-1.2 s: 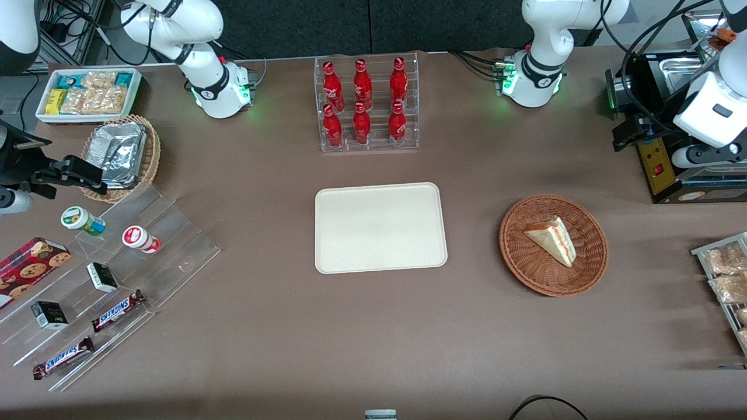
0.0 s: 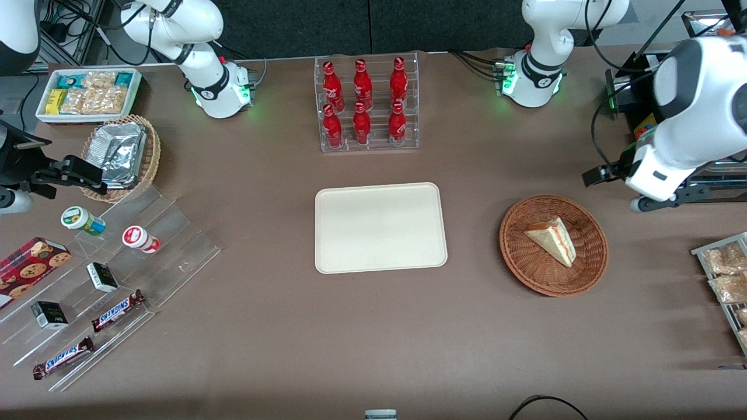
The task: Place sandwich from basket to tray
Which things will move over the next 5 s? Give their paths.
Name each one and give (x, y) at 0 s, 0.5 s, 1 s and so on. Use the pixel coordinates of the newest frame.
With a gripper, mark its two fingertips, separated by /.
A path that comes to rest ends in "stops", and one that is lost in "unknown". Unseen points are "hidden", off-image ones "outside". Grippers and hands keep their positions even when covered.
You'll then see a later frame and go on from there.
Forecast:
triangular sandwich: (553, 239) (553, 239) (553, 239) (553, 239) (553, 239) (553, 239) (551, 236) (523, 234) (473, 232) (421, 227) (385, 225)
gripper: (587, 183)/(626, 173) (568, 207)/(599, 191) (561, 230)/(586, 210) (556, 242)/(577, 220) (551, 244)/(571, 222) (546, 243)/(565, 221) (546, 234)/(553, 225) (531, 229)/(535, 225) (464, 215)/(470, 213) (412, 211)/(418, 211) (384, 213)/(389, 212)

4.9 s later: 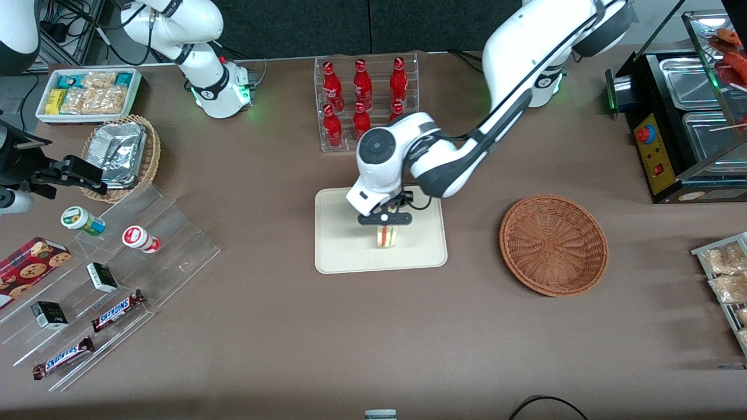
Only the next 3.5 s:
gripper: (387, 209)/(392, 209) (385, 219)/(390, 219) (380, 220)/(395, 219) (371, 222)/(402, 219) (395, 237)/(428, 228) (453, 260)/(488, 246) (522, 225)/(564, 221) (582, 175)/(629, 172)

